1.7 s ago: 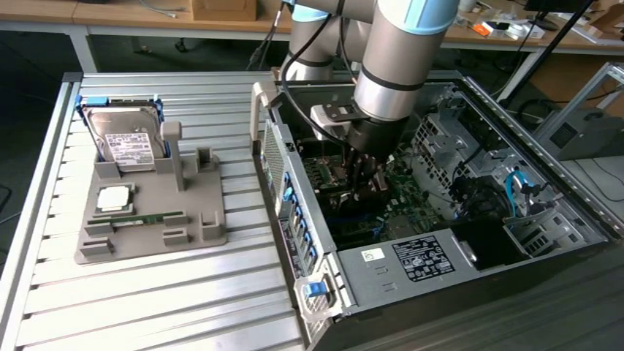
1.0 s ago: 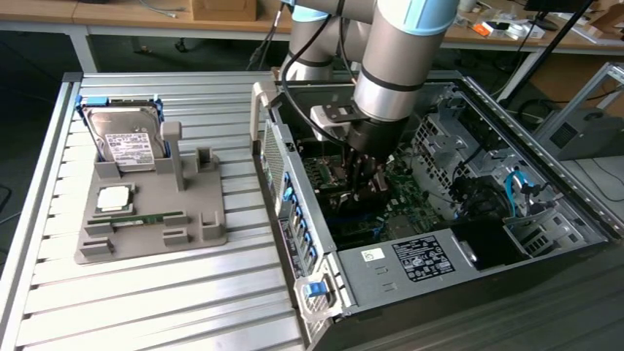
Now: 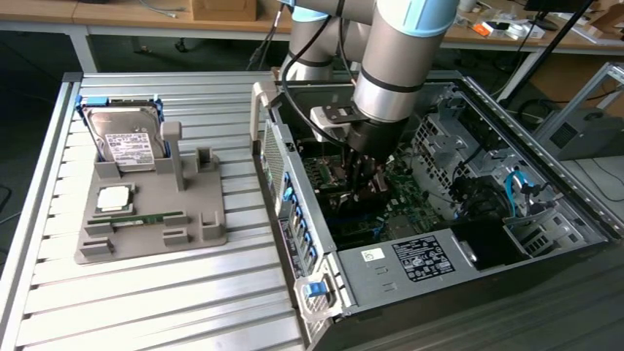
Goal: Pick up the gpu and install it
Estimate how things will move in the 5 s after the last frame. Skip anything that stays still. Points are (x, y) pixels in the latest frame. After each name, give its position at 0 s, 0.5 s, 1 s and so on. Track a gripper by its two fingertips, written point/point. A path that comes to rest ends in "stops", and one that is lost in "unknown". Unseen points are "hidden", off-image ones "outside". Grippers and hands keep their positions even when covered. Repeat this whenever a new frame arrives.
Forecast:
gripper: (346, 196)/(350, 203) (346, 196)/(350, 204) (346, 196)/(350, 204) (346, 197)/(350, 205) (345, 198)/(349, 206) (345, 198)/(349, 206) (345, 199)/(349, 206) (345, 198)/(349, 207) (343, 195)/(351, 210) (344, 191)/(352, 208) (347, 183)/(356, 200)

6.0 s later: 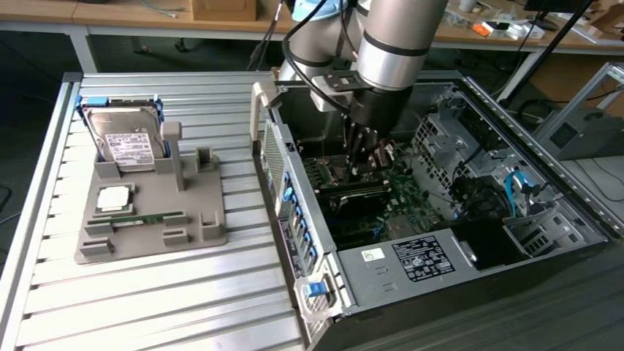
gripper: (350, 178)/(350, 179) (353, 180)/(353, 180) (346, 182)/(346, 182) (340, 186)/(340, 186) (336, 189)/(336, 189) (333, 191)/(333, 191) (332, 193)/(332, 194) (331, 194)/(332, 195) (331, 195)/(331, 195) stops

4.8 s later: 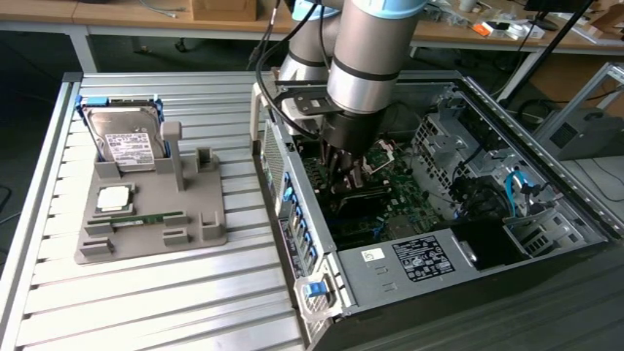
gripper: (327, 198)/(328, 198) (326, 199)/(326, 199) (326, 199)/(326, 200) (326, 200)/(326, 200) (324, 201)/(324, 202) (323, 201)/(323, 202) (323, 201)/(323, 201) (327, 197)/(327, 198) (334, 194)/(334, 194) (350, 191)/(350, 192) (363, 190)/(363, 190)

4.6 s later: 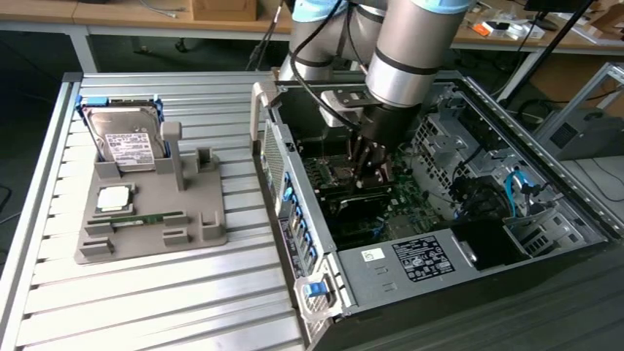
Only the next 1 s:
gripper: (353, 191)/(353, 191) (365, 189)/(366, 190) (381, 187)/(381, 188)

